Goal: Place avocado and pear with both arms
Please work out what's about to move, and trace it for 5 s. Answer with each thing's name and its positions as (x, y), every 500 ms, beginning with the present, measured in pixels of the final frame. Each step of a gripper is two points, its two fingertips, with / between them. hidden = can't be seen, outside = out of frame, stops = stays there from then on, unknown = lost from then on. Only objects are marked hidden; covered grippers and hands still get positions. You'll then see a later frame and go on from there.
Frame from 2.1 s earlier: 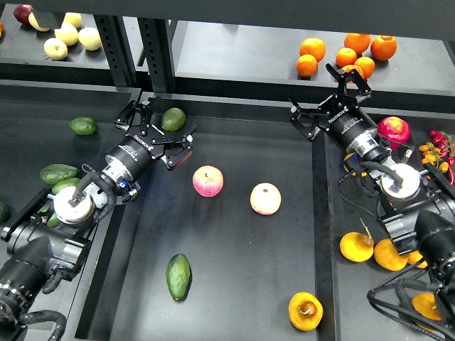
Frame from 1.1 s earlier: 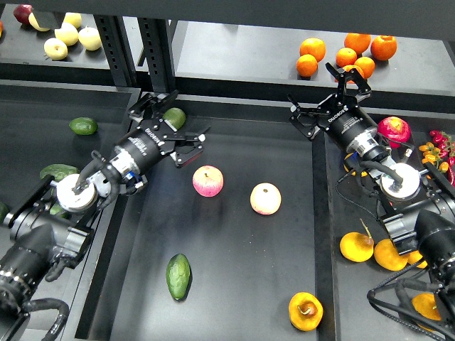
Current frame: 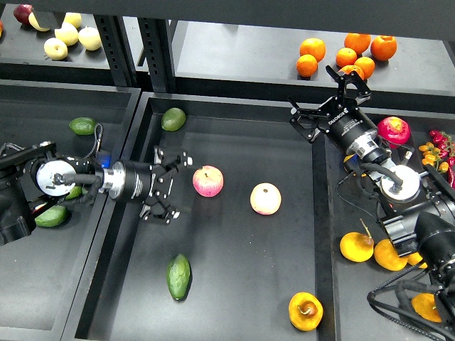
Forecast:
elongated green avocado: (178, 276) (178, 276) (178, 276) (178, 276) (178, 276) (177, 277) (171, 281) (165, 257) (129, 221) (76, 206) (22, 224)
robot's left gripper: (194, 198)/(176, 233) (180, 238)/(151, 261) (176, 253)/(145, 272) (180, 261)/(149, 279) (179, 267)/(148, 284) (178, 272)/(149, 287) (174, 276)/(158, 285) (173, 249)/(162, 257) (118, 202)/(107, 211) (62, 198)/(50, 210) (28, 216)/(16, 229)
robot's right gripper: (334, 76)/(299, 101) (334, 81)/(299, 106) (334, 81)/(299, 106) (334, 81)/(299, 106) (334, 81)/(299, 106) (334, 80)/(299, 105) (334, 81)/(299, 106) (334, 83)/(299, 108) (333, 84)/(299, 108) (331, 85)/(296, 111) (329, 87)/(295, 112)

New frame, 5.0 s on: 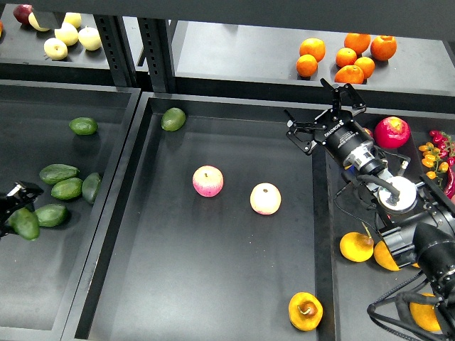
elongated green avocado: (23, 222) (6, 237) (7, 246) (11, 257) (22, 265) (28, 266) (33, 261) (54, 238) stops
robot's left gripper: (31, 215)/(19, 228) (8, 230)/outside (7, 243)/outside (13, 254)/outside (26, 257)/(8, 278) (30, 253)/(7, 279) (38, 237)/(16, 266) (101, 170)/(99, 202) (124, 109)/(141, 141) (141, 65)/(171, 93) (123, 57)/(158, 81)

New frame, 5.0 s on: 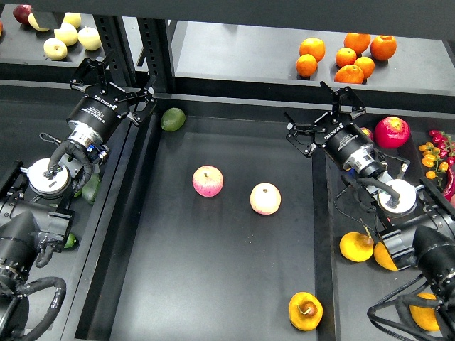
robot's left gripper: (123, 57)/(159, 81) (118, 59)/(158, 83) (122, 76)/(161, 100) (122, 81)/(160, 105) (124, 82)/(161, 106) stops
robot's right gripper: (329, 90)/(295, 115) (333, 71)/(298, 97) (304, 55)/(275, 90) (258, 87)/(257, 129) (281, 120)/(294, 156) (306, 153)/(327, 184) (314, 200)/(339, 229) (317, 237)/(345, 265) (313, 259)/(343, 287) (305, 272)/(335, 299) (301, 281)/(331, 308)

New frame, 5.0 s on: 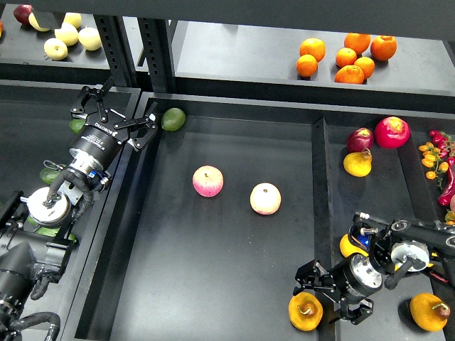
yellow pear: (306, 311) (306, 311) (306, 311) (303, 311) (288, 288) (337, 250) (379, 263) (398, 312) (397, 318) (390, 319) (381, 319)
robot's right gripper: (301, 281)/(331, 308) (301, 286)/(328, 311) (301, 294)/(317, 307) (302, 299)/(305, 302) (291, 272)/(292, 273) (335, 239)/(335, 240) (389, 256)/(390, 258) (407, 301)/(408, 303) (404, 306)/(410, 315) (396, 311)/(405, 327) (388, 295)/(404, 324)

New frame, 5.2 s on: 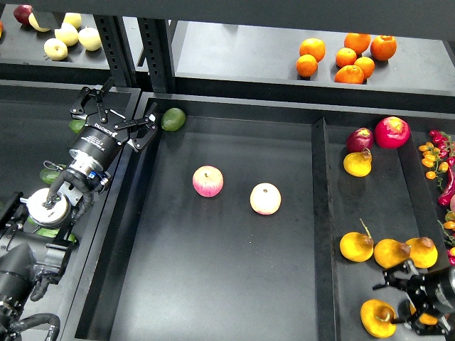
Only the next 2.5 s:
robot's left gripper: (123, 85)/(160, 109) (123, 86)/(161, 110) (120, 82)/(158, 106) (120, 81)/(158, 105) (123, 80)/(161, 104) (125, 76)/(164, 101)
robot's right gripper: (385, 284)/(401, 316) (393, 220)/(397, 254) (369, 129)/(349, 163) (337, 122)/(312, 153) (319, 105)/(288, 131) (336, 92)/(303, 116)

